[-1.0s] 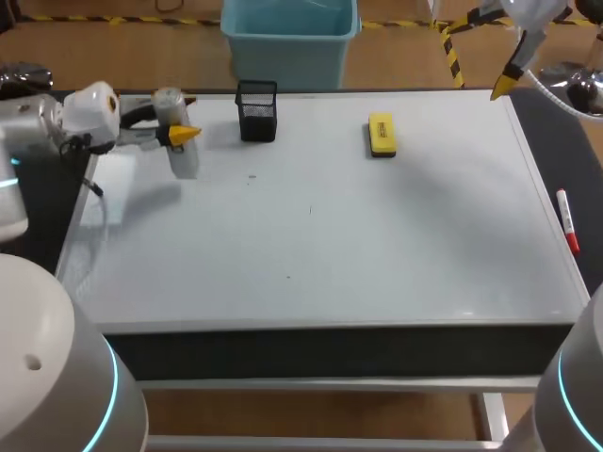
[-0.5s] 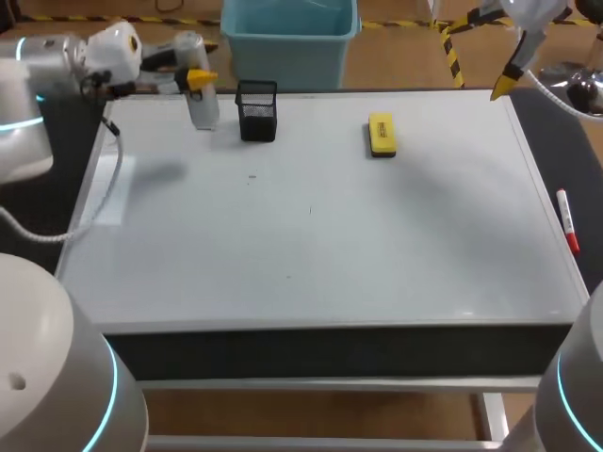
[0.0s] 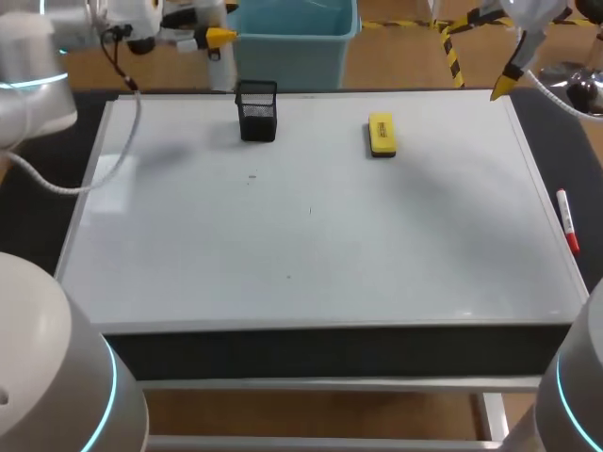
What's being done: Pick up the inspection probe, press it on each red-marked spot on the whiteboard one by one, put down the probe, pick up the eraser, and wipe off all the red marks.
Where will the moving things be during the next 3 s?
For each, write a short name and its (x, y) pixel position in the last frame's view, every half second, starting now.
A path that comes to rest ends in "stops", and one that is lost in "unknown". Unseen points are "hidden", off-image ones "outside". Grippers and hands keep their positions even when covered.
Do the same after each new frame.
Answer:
white cylindrical inspection probe: (216, 40) (242, 40) (251, 49) (252, 56) (253, 66) (256, 78) (256, 85)
robot's left gripper: (230, 18) (256, 17) (264, 26) (264, 30) (265, 43) (268, 55) (269, 63)

